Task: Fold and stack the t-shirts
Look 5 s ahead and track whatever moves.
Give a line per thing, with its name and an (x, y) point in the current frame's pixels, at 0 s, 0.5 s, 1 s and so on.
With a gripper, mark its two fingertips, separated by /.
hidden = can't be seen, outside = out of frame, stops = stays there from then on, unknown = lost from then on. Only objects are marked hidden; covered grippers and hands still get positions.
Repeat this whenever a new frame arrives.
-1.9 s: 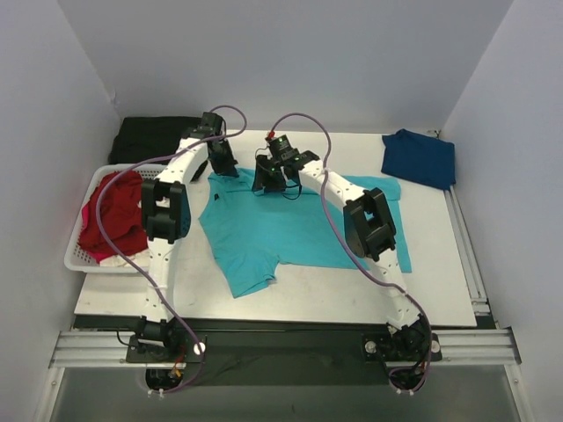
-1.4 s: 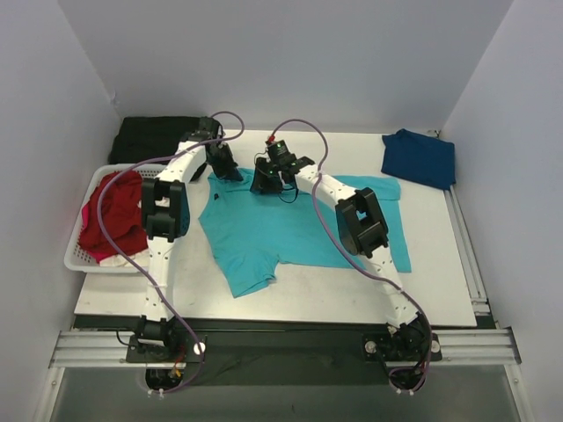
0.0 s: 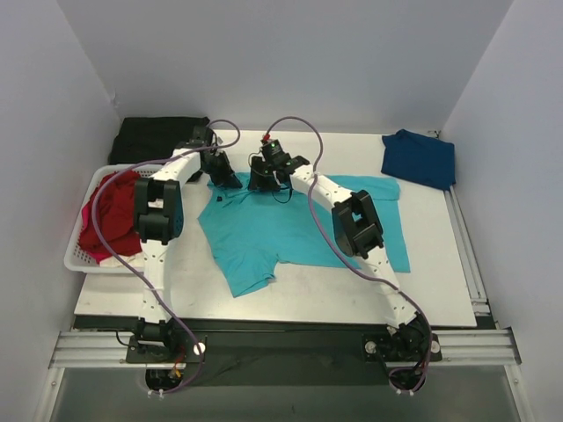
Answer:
robot's left gripper: (241, 186)/(241, 186) (240, 186)/(240, 186) (239, 173)/(239, 173) (239, 163)/(239, 163) (236, 166)/(236, 166) (231, 186)/(231, 186) (226, 187)/(226, 187) (232, 175)/(232, 175) (229, 174)/(229, 174) (228, 173)/(231, 172) (229, 172)/(233, 170)
robot's right gripper: (250, 189)/(262, 190) (257, 190)/(262, 190) (259, 190)/(262, 190) (259, 190)/(265, 190) (261, 191)/(265, 190) (258, 180)/(272, 179) (277, 190)/(291, 189) (284, 186)/(298, 186) (290, 185)/(304, 186) (291, 190)/(305, 191) (293, 190)/(307, 190)

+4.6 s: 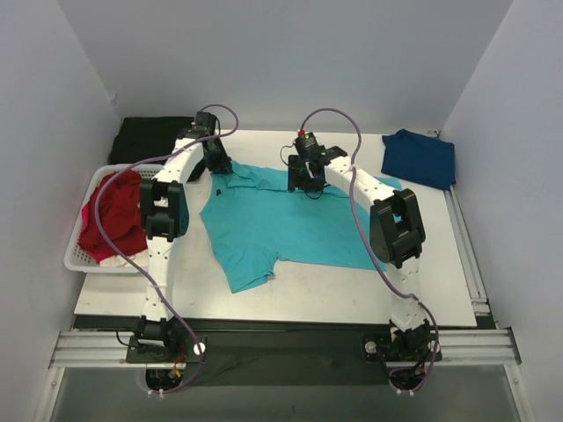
robot's left gripper: (228, 173)/(231, 171) (229, 171)/(233, 169) (230, 167)/(234, 165) (232, 163)/(235, 161) (234, 162)/(237, 160) (235, 171)/(238, 169) (234, 173)/(234, 173) (229, 168)/(229, 168) (224, 192)/(224, 192) (234, 215)/(234, 215) (241, 179)/(241, 179)
robot's right gripper: (292, 190)/(306, 191) (294, 190)/(308, 190) (294, 191)/(308, 192) (294, 192)/(308, 192) (294, 193)/(308, 193) (295, 192)/(308, 193) (299, 196)/(311, 196) (321, 191)/(333, 192) (325, 194)/(336, 196) (323, 195)/(334, 197) (302, 197)/(314, 198)

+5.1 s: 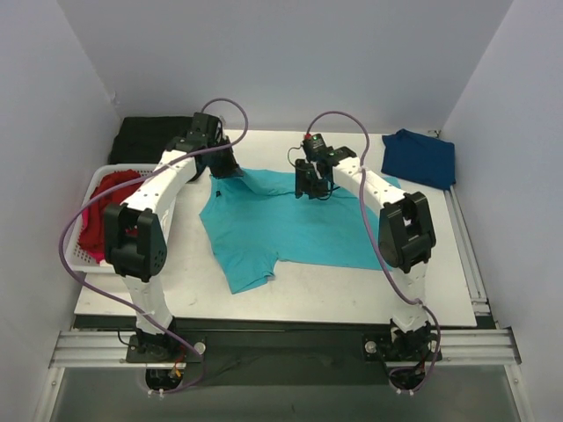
robot's left gripper: (242, 174)/(242, 174) (244, 175)/(244, 175) (237, 181)/(237, 181) (238, 167)/(238, 167) (234, 176)/(234, 176) (232, 178)/(232, 178) (232, 178)/(232, 178) (233, 180)/(233, 180) (230, 182)/(230, 182) (232, 192)/(232, 192) (231, 215)/(231, 215)
robot's right gripper: (298, 196)/(310, 197) (293, 199)/(305, 199) (290, 198)/(302, 198) (277, 196)/(289, 196) (262, 199)/(273, 198) (253, 193)/(264, 194) (256, 194)/(261, 194) (261, 195)/(263, 195) (271, 200)/(273, 200) (276, 207)/(278, 207) (279, 210)/(281, 210)

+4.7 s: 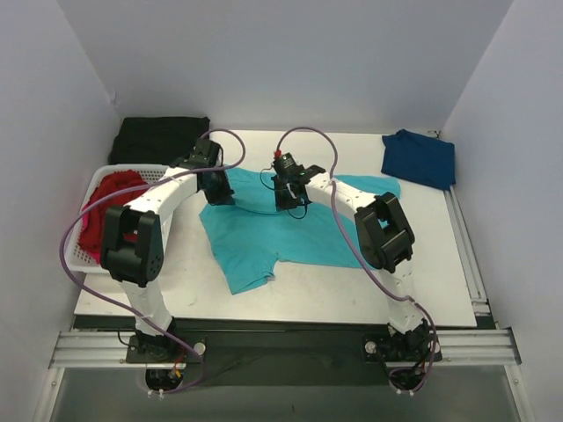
robot's left gripper: (233, 203)/(233, 203) (230, 217)/(230, 217) (220, 225)/(232, 220) (238, 184)/(249, 179) (231, 191)/(242, 187) (222, 189)/(232, 185) (212, 188)/(221, 184) (212, 186)/(219, 182) (216, 177)/(222, 174) (199, 171)/(208, 167) (195, 251)/(209, 246)
robot's right gripper: (278, 209)/(280, 208) (279, 211)/(282, 211) (281, 218)/(296, 217) (328, 189)/(344, 193) (359, 187)/(373, 193) (359, 194)/(372, 201) (372, 200)/(383, 207) (374, 197)/(385, 204) (370, 183)/(382, 188) (358, 186)/(373, 191) (353, 218)/(370, 224)

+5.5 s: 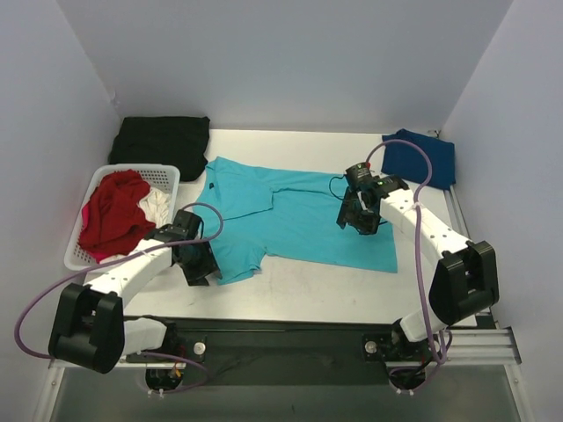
robot's left gripper: (209, 283)/(221, 277) (214, 283)/(223, 278) (217, 283)/(217, 283) (208, 280)/(208, 280) (207, 280)/(207, 280) (207, 280)/(207, 280) (207, 279)/(207, 279) (200, 267)/(200, 267) (199, 258)/(199, 258) (208, 217)/(208, 217) (210, 195)/(210, 195)
robot's right gripper: (343, 227)/(360, 232) (343, 230)/(360, 235) (344, 232)/(360, 237) (357, 250)/(374, 257) (385, 263)/(400, 274) (388, 268)/(399, 277) (391, 270)/(393, 272) (395, 274)/(398, 276) (402, 253)/(404, 255) (400, 235)/(402, 236) (395, 214)/(397, 216)

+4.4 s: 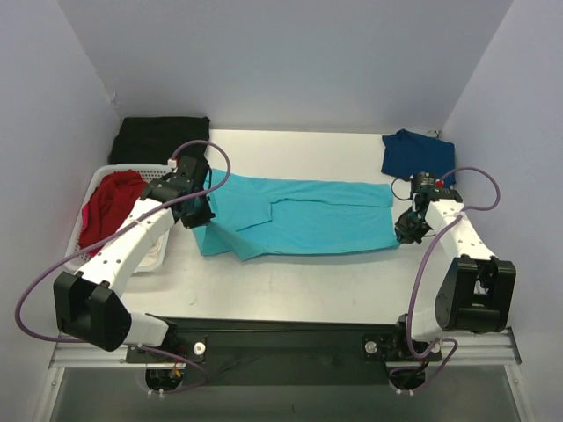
robot's left gripper: (206, 223)/(206, 223) (209, 200)/(209, 200) (212, 187)/(212, 187) (215, 183)/(215, 183) (219, 178)/(223, 177) (210, 187)/(228, 181) (216, 205)/(233, 198) (216, 208)/(231, 200) (232, 214)/(247, 207) (241, 216)/(250, 211) (250, 208)/(250, 208)
robot's right gripper: (400, 240)/(403, 241) (397, 217)/(399, 219) (388, 205)/(394, 210) (383, 183)/(393, 192) (353, 197)/(364, 202) (297, 187)/(310, 190) (259, 209)/(272, 210) (246, 217)/(258, 217) (274, 208)/(285, 209) (291, 204)/(302, 206) (296, 205)/(305, 207)

